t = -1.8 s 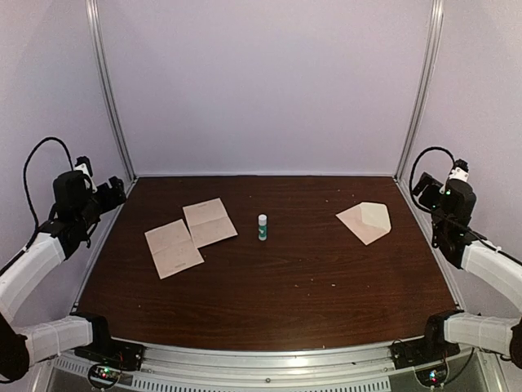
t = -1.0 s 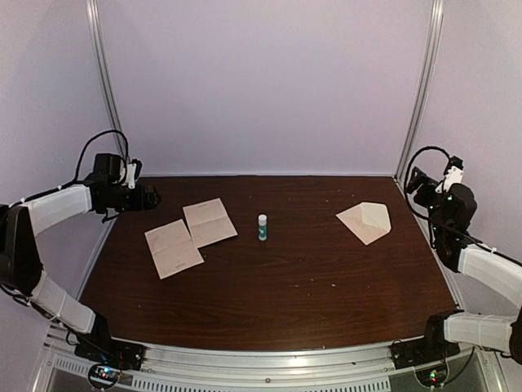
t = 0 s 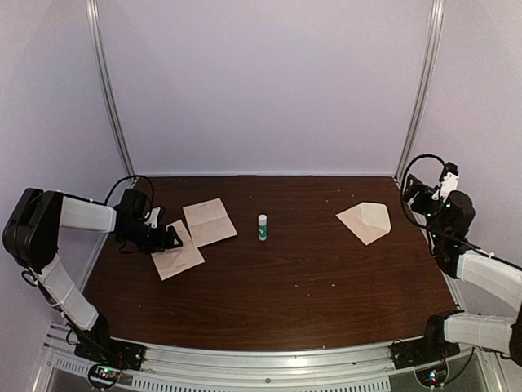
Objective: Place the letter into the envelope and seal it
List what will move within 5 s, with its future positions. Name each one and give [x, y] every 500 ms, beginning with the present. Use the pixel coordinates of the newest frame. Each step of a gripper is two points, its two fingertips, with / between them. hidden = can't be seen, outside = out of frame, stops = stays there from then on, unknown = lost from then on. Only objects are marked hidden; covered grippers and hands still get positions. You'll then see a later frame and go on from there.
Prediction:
lined paper letter: [175, 250] [183, 265] [181, 282] [180, 284] [180, 284] [180, 284] [200, 285] [227, 286] [250, 287] stops
robot's left gripper: [165, 249]/[182, 245] [174, 268]/[193, 263] [180, 292]/[200, 288] [165, 241]/[190, 232] [168, 270]/[192, 265] [161, 278]/[187, 271] [163, 282]/[191, 278] [196, 284]/[223, 281] [233, 282]/[261, 283] [228, 302]/[256, 303] [224, 306]/[252, 305]
robot's right gripper: [409, 176]/[434, 187] [404, 176]/[428, 186] [394, 156]/[417, 168] [349, 144]/[374, 147] [309, 181]/[330, 185] [310, 187]/[332, 193] [319, 192]/[339, 196] [319, 198]/[339, 203] [324, 203]/[344, 208] [321, 210]/[341, 214] [320, 213]/[340, 216]

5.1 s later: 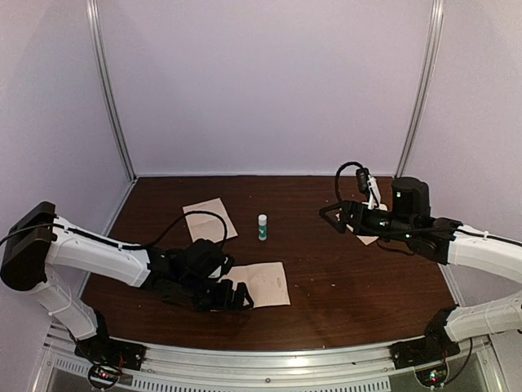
lined paper letter: [250, 287] [251, 281] [266, 270] [268, 269] [268, 269] [268, 269] [269, 267] [268, 264] [270, 266] [270, 265] [280, 262]
robot's left gripper: [223, 305]/[252, 304] [213, 287]/[242, 286] [231, 263]/[258, 266] [235, 257]/[262, 261] [240, 272]/[264, 278] [241, 273]/[259, 278] [244, 272]/[259, 277] [244, 272]/[258, 277] [244, 273]/[258, 277] [244, 272]/[258, 276] [226, 253]/[250, 257]
robot's right gripper: [320, 213]/[340, 216] [320, 214]/[340, 218] [321, 222]/[341, 227] [311, 240]/[327, 243] [296, 256]/[309, 257] [291, 260]/[302, 261] [287, 257]/[296, 258] [284, 261]/[291, 263] [279, 259]/[285, 264] [281, 259]/[283, 261] [289, 258]/[289, 258]

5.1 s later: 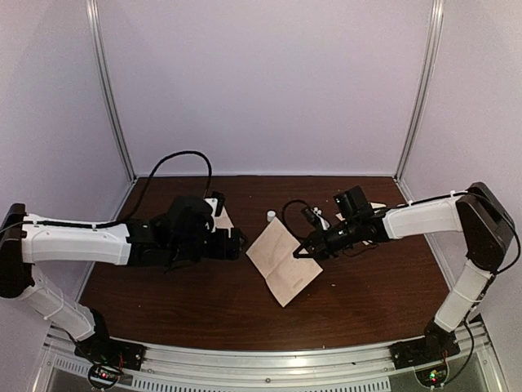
lined paper letter: [283, 261] [282, 213] [282, 161] [282, 141] [279, 145] [278, 149] [281, 166] [283, 183] [279, 183] [274, 188] [269, 190]
robot's left gripper: [221, 239]/[247, 240] [213, 180]/[238, 174] [243, 179]/[254, 181] [254, 175]/[257, 176] [255, 171]/[258, 170] [254, 170]/[254, 170] [254, 183]/[254, 183] [256, 197]/[256, 197] [251, 191]/[251, 191] [251, 186]/[251, 186] [243, 180]/[243, 180]
robot's right gripper: [294, 256]/[294, 256] [301, 196]/[301, 196] [305, 149]/[305, 149] [305, 151]/[305, 151] [303, 155]/[303, 155] [302, 157]/[302, 157] [301, 153]/[299, 156] [301, 146]/[301, 147] [301, 155]/[299, 156] [297, 189]/[296, 191] [299, 200]/[299, 203]

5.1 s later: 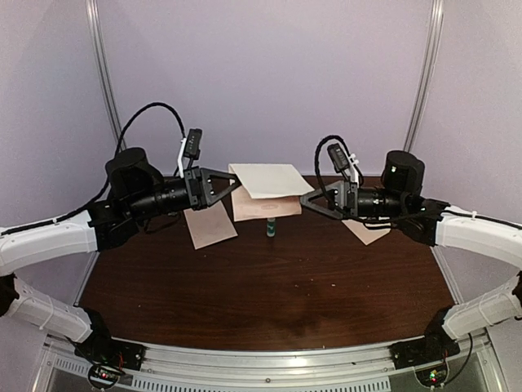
lined paper letter: [268, 190] [268, 190] [267, 191] [266, 192] [271, 201] [278, 213] [283, 222] [276, 219] [269, 215] [263, 202] [260, 167]
robot's left gripper: [241, 180]/[241, 180] [235, 180]/[235, 180] [236, 180]/[236, 180] [237, 181]/[237, 181] [223, 179]/[227, 178] [202, 170]/[218, 168] [242, 199]/[257, 211] [255, 225]/[260, 230] [258, 228]/[258, 228] [245, 197]/[245, 197] [241, 170]/[241, 170]
robot's right gripper: [301, 200]/[301, 203] [312, 181]/[318, 186] [295, 182]/[298, 189] [282, 185]/[282, 188] [289, 177]/[289, 177] [299, 195]/[299, 195] [292, 212]/[292, 212] [284, 223]/[284, 223] [283, 219]/[283, 218] [291, 185]/[304, 187] [280, 183]/[286, 187]

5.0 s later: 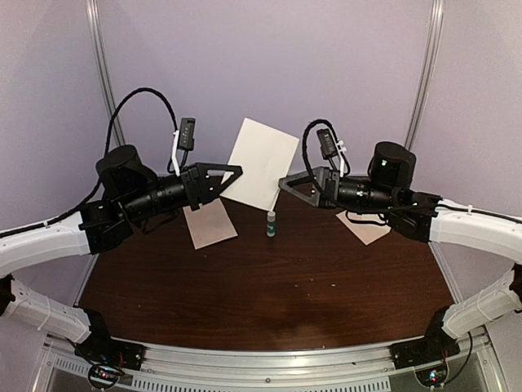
lined paper letter: [260, 164] [261, 163] [261, 169] [261, 175] [257, 179] [227, 168] [183, 153] [180, 156] [178, 158] stops
pale pink envelope: [366, 222] [366, 222] [366, 222] [366, 222] [366, 222] [366, 222] [366, 222] [366, 223] [366, 224] [364, 228] [351, 253]
robot's left gripper: [241, 171]/[241, 171] [242, 168]/[242, 168] [242, 167]/[242, 167] [237, 165]/[242, 164] [250, 180]/[250, 180] [213, 167]/[213, 167] [170, 157]/[170, 157] [167, 159]/[167, 159] stops
robot's right gripper: [279, 183]/[285, 187] [277, 178]/[277, 179] [277, 177]/[277, 177] [277, 188]/[277, 188] [278, 189]/[278, 189] [289, 177]/[302, 177] [331, 189]/[351, 197] [347, 204]/[365, 214] [349, 215]/[365, 225] [349, 223]/[364, 235] [323, 253]/[339, 266]

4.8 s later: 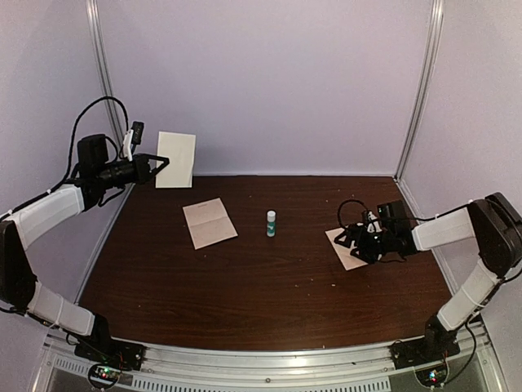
lined paper letter: [175, 160] [175, 160] [175, 160] [175, 160] [175, 160] [176, 156] [176, 152] [208, 152] [238, 155] [250, 154] [250, 154]
pale pink envelope: [354, 246] [343, 268] [343, 269] [343, 269] [328, 275] [315, 283] [302, 291] stops
robot's left gripper: [168, 162]/[168, 162] [168, 162]/[168, 162] [168, 162]/[168, 162] [168, 162]/[168, 162] [168, 162]/[168, 162] [168, 162]/[168, 162] [168, 155]/[168, 155] [195, 153]/[195, 153] [230, 159]/[230, 159] [237, 157]/[237, 157] [238, 158]/[238, 158]
robot's right gripper: [335, 241]/[350, 253] [316, 255]/[333, 268] [323, 244]/[347, 248] [323, 260]/[346, 262] [310, 266]/[332, 267] [285, 281]/[308, 283] [273, 254]/[297, 256] [272, 181]/[285, 185] [269, 160]/[269, 160] [265, 161]/[263, 162] [259, 163]/[259, 163]

